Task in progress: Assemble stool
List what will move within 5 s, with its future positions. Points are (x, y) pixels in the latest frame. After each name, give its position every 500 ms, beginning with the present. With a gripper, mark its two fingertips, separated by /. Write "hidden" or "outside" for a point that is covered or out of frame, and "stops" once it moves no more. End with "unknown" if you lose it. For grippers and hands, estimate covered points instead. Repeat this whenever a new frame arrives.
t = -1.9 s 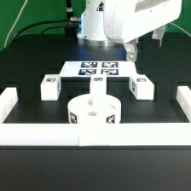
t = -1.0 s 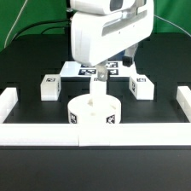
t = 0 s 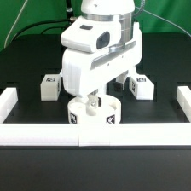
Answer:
round white stool seat: (94, 112) (94, 112) (97, 110) (104, 110) (148, 114) (163, 115) stops
gripper: (97, 105)/(116, 92) (96, 106)/(115, 93) (101, 103)/(111, 96) (103, 103)/(112, 96) (153, 108)/(159, 101) (170, 109)/(176, 102) (164, 113)/(176, 100) (163, 114)/(176, 100) (152, 94)/(169, 83) (145, 89)/(171, 81) (140, 89)/(172, 87)

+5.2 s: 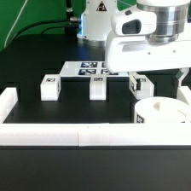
white stool leg: (141, 86) (141, 86) (141, 86) (141, 86) (141, 86) (142, 84) (147, 77) (153, 70) (165, 56) (175, 61) (178, 73)
gripper: (140, 89)/(172, 87) (133, 82)/(164, 80) (132, 82)/(163, 81) (130, 87)/(161, 85) (129, 89)/(159, 88) (137, 89)/(152, 89) (138, 88)/(152, 88) (147, 66)/(164, 66) (156, 55)/(175, 53) (170, 51)/(189, 49) (171, 57)/(189, 56)

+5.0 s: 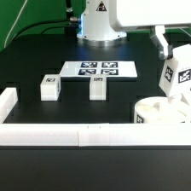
white stool leg: (178, 73) (181, 76) (189, 76) (182, 86) (180, 92) (180, 95) (180, 98) stops
gripper: (171, 57)/(189, 56) (185, 57)/outside (189, 57)/outside (178, 68)/outside (179, 72)/outside (176, 81)/(189, 82) (175, 82)/outside (170, 82)/outside (168, 72)/outside (167, 66)/outside (172, 66)/outside

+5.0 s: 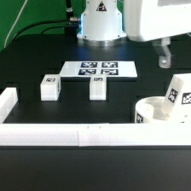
white stool leg: (180, 98) (180, 98) (180, 98) (180, 98) (180, 98) (180, 98) (181, 99) (180, 100) (179, 101) (178, 100) (172, 99)
gripper: (172, 66)/outside (174, 67)/outside (180, 69)/outside (186, 78)/outside outside/(189, 73) (188, 97)/(172, 83) (181, 94)/(177, 87) (176, 96)/(180, 88) (167, 96)/(184, 90) (165, 94)/(185, 91) (164, 90)/(185, 91)

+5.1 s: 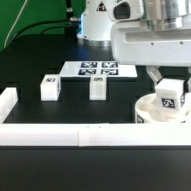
white stool leg: (171, 98) (174, 98) (177, 96) (173, 98) (172, 98) (172, 98) (172, 98) (172, 97) (173, 97) (174, 97) (178, 98)
gripper: (166, 90)/(186, 91) (178, 89)/outside (188, 88)/outside (186, 76)/outside (180, 69)/outside (178, 71)/outside (177, 74)/outside (178, 83)/(189, 69) (174, 100)/(185, 86) (175, 96)/(184, 89) (172, 97)/(189, 92)

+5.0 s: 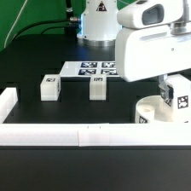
white stool leg: (178, 98) (178, 98) (177, 97) (182, 99) (184, 101) stops
gripper: (172, 97)/(189, 92) (168, 96)/(189, 94) (166, 94)/(186, 95) (175, 92)/(185, 98) (177, 91)/(187, 99) (174, 76)/outside (172, 73)/outside (174, 77)/outside (181, 80)/outside (185, 86)/(182, 72) (186, 101)/(182, 86)

